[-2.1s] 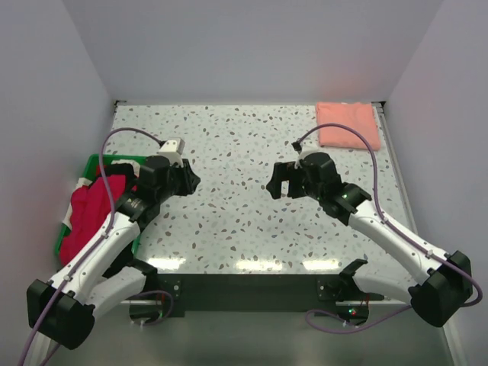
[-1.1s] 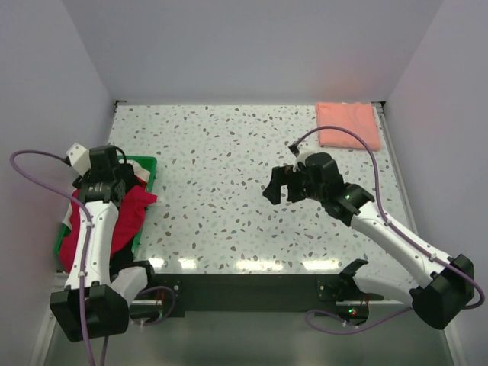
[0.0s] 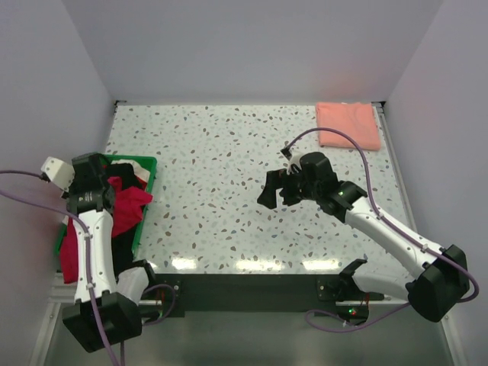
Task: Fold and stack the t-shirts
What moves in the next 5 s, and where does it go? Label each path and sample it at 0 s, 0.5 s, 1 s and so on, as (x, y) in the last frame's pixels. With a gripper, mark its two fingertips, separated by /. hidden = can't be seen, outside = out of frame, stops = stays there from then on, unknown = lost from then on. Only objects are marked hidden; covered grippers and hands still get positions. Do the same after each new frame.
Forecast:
crimson t-shirt: (98, 221) (105, 145) (216, 127) (253, 201) (252, 204) (252, 204) (252, 204) (251, 198) (247, 182) (240, 171) (228, 125)
robot's left gripper: (88, 193)/(88, 193) (80, 105)/(80, 105) (200, 95)/(200, 95) (208, 168)/(216, 167) (193, 223)/(198, 221) (191, 228)/(198, 223) (190, 219)/(190, 219) (183, 191)/(183, 191) (152, 138)/(152, 138) (102, 91)/(102, 91) (125, 20)/(125, 20)
robot's right gripper: (258, 200)/(279, 194) (257, 200)/(278, 195) (263, 191)/(286, 186) (271, 191)/(295, 188) (282, 223)/(304, 225) (288, 233)/(309, 238) (287, 229)/(303, 233) (297, 226)/(297, 226) (306, 170)/(306, 170) (332, 113)/(332, 113) (316, 58)/(316, 58)

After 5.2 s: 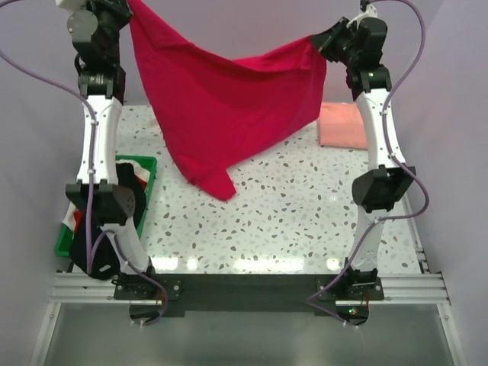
crimson t-shirt: (223, 104) (226, 112) (228, 120) (230, 127) (232, 135) (234, 143) (237, 150) (239, 158) stops
robot's left gripper: outside (117, 8)/(117, 8) (150, 145)/(150, 145) (144, 189)/(144, 189) (146, 195)/(146, 195) (150, 196)/(150, 196) (151, 198)/(151, 198) (152, 200)/(152, 200) (158, 206)/(158, 206) (161, 201)/(161, 201) (162, 198)/(162, 198)
robot's right gripper: (311, 38)/(311, 38) (311, 52)/(311, 52) (302, 164)/(302, 164) (314, 189)/(314, 189) (321, 179)/(338, 188) (321, 214)/(332, 221) (320, 212)/(326, 217) (326, 213)/(326, 213) (341, 204)/(341, 204) (335, 204)/(338, 206) (328, 213)/(334, 218)

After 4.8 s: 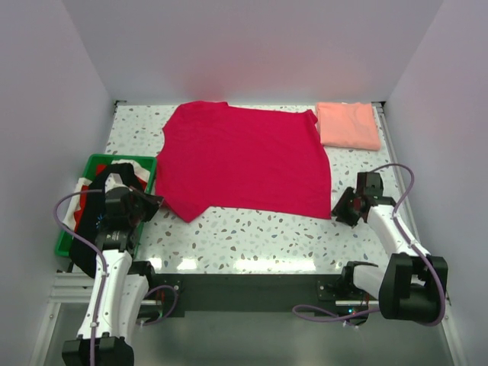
crimson t-shirt: (241, 159) (241, 159) (241, 158) (241, 157) (241, 156) (242, 152) (242, 146) stops
robot's left gripper: (161, 198)/(161, 198) (162, 197)/(162, 197) (162, 197)/(162, 197) (159, 189)/(159, 189) (159, 179)/(159, 179) (166, 149)/(166, 149) (168, 131)/(168, 131) (168, 125)/(168, 125) (168, 121)/(168, 121) stops
robot's right gripper: (330, 214)/(335, 218) (325, 213)/(332, 218) (327, 216)/(329, 218) (330, 209)/(330, 209) (330, 200)/(330, 200) (325, 176)/(325, 176) (323, 169)/(323, 169) (328, 163)/(328, 163) (330, 160)/(330, 160) (328, 160)/(328, 160) (326, 158)/(326, 158)

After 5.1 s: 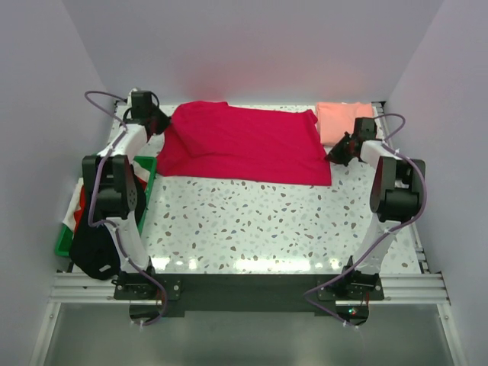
folded salmon t-shirt: (348, 126) (348, 126) (348, 126) (348, 126) (348, 126) (350, 124) (355, 121) (359, 120) stops
robot's left gripper: (170, 122)/(170, 122) (167, 120)/(172, 114) (162, 153)/(168, 146) (163, 172)/(170, 166) (160, 175)/(166, 168) (162, 175)/(169, 168) (165, 172)/(171, 166) (163, 172)/(169, 166) (158, 176)/(165, 168) stops
robot's right gripper: (326, 158)/(326, 158) (325, 147)/(331, 154) (306, 155)/(317, 163) (309, 171)/(321, 179) (325, 153)/(335, 161) (322, 130)/(328, 137) (334, 123)/(338, 130) (335, 122)/(342, 132) (320, 155)/(330, 164) (323, 180)/(331, 186) (332, 178)/(332, 178)

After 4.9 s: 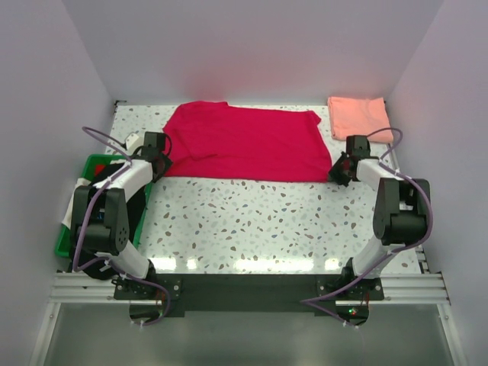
crimson t-shirt: (244, 143) (253, 144) (253, 144) (253, 144) (254, 145) (255, 147) (255, 147) (255, 148) (255, 156) (252, 174) (250, 181)
robot's left gripper: (156, 174)/(164, 166) (160, 182)/(168, 174) (167, 170)/(171, 166) (174, 174)/(178, 170) (164, 185)/(171, 178) (158, 191)/(169, 180) (163, 185)/(174, 175) (166, 178)/(167, 177) (160, 183)/(160, 183) (156, 214)/(156, 213) (160, 207)/(170, 197)
robot's right gripper: (329, 180)/(329, 180) (339, 178)/(339, 178) (339, 178)/(339, 178) (339, 178)/(339, 178) (338, 183)/(338, 183) (340, 185)/(340, 185) (339, 185)/(339, 185) (339, 185)/(339, 185) (345, 187)/(345, 187) (349, 206)/(352, 211) (326, 194)/(344, 208)

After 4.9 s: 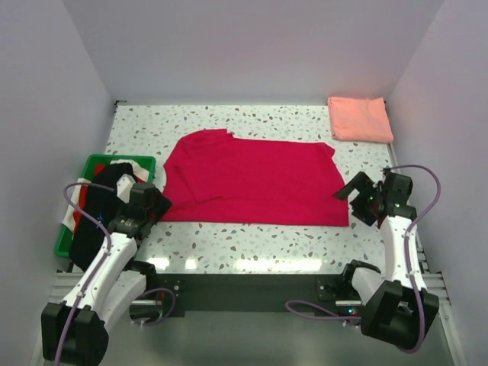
robot's left gripper: (157, 211)/(167, 200) (167, 172)/(179, 164) (160, 158)/(174, 150) (153, 149)/(169, 140) (152, 149)/(168, 140) (154, 153)/(170, 144) (166, 152)/(181, 143) (186, 122)/(198, 119) (193, 130)/(205, 128) (201, 132)/(204, 132) (200, 130)/(200, 130)
robot's right gripper: (333, 194)/(351, 211) (254, 183)/(266, 181) (194, 200)/(202, 195) (195, 199)/(202, 195) (198, 195)/(200, 194) (213, 177)/(215, 176) (241, 162)/(250, 160) (274, 143)/(283, 144) stops

